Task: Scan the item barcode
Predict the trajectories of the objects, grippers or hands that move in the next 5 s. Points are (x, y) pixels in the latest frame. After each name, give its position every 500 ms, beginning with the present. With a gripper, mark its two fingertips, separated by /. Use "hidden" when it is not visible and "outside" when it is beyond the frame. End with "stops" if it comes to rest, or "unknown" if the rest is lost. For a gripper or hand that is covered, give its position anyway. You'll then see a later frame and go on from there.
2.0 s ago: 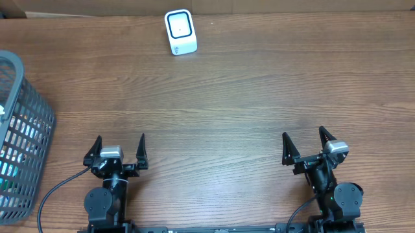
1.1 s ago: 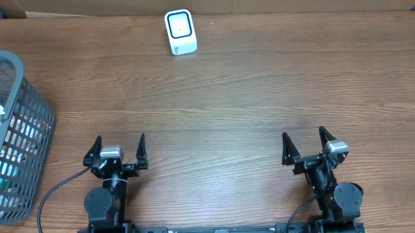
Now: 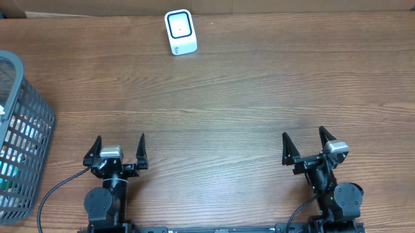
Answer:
robot's left gripper: (101, 137)/(137, 136) (101, 137)/(137, 136) (101, 137)/(137, 136) (101, 137)/(137, 136) (101, 137)/(137, 136) (101, 137)/(137, 136) (101, 137)/(137, 136) (101, 137)/(137, 136) (105, 133)/(141, 134) (102, 113)/(140, 117) (107, 92)/(143, 91)

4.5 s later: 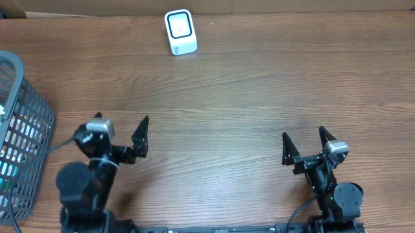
beige and brown snack pouch: hidden hidden hidden hidden hidden hidden hidden hidden hidden (40, 78) (152, 82)
robot's left gripper: (102, 113)/(140, 117) (107, 92)/(143, 91) (50, 70)/(84, 55) outside outside (5, 145)/(25, 119) (10, 141)/(19, 130) (2, 132)/(7, 126) outside (34, 56)/(41, 50) (156, 86)/(163, 85)

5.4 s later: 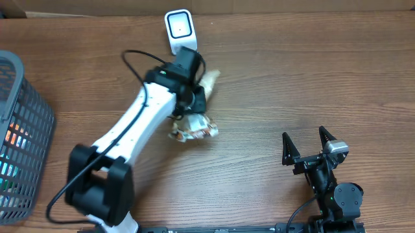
beige and brown snack pouch: (195, 107) (199, 113) (203, 119) stops
small orange tissue pack: (16, 136) (16, 136) (16, 136) hidden hidden hidden hidden (80, 72) (150, 106) (169, 119) (170, 119)
robot's left gripper: (188, 108)/(202, 107) (144, 71)/(173, 61) outside outside/(12, 115) (14, 146)/(27, 130) (20, 141)/(20, 141) outside (60, 77)/(60, 77) (163, 111)/(166, 110) (157, 126)/(181, 121) (56, 102)/(83, 79)

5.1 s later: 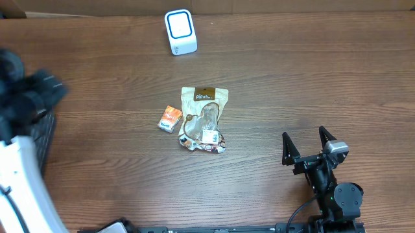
jar with green lid: hidden hidden hidden hidden hidden hidden hidden hidden hidden (95, 64) (118, 79)
robot's left gripper: (22, 118)/(48, 88) outside outside outside/(6, 185) outside/(11, 190) (4, 206)/(14, 190) outside outside (18, 60)/(31, 47) (90, 76)/(107, 70) (111, 84)/(127, 80)

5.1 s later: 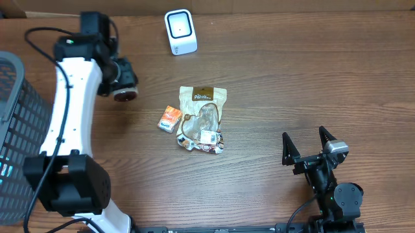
jar with green lid: (123, 82) (131, 87) (130, 83) hidden hidden hidden hidden hidden hidden (147, 73) (146, 72)
robot's left gripper: (116, 86)/(131, 82) (126, 95)/(141, 92) (119, 87)/(136, 83) (133, 91)/(148, 90) (138, 88)/(152, 87) (139, 89)/(153, 89) (139, 94)/(153, 94) (138, 94)/(152, 94) (141, 78)/(154, 79) (135, 70)/(148, 72) (139, 69)/(152, 71)

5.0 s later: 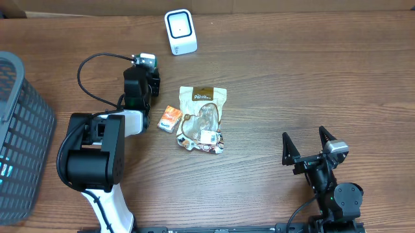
jar with green lid: (146, 72) (147, 72) (151, 74) (156, 76) (160, 78) (185, 88) (208, 100) (240, 110) (256, 109) (263, 106) (263, 107)
robot's left gripper: (139, 69)/(152, 71) (139, 70)/(153, 72) (139, 69)/(152, 71) (139, 69)/(153, 71) (156, 76)/(169, 81) (182, 85)/(190, 95) (208, 96)/(211, 109) (243, 103)/(244, 118) (265, 97)/(268, 110) (263, 101)/(267, 112) (261, 102)/(266, 112)

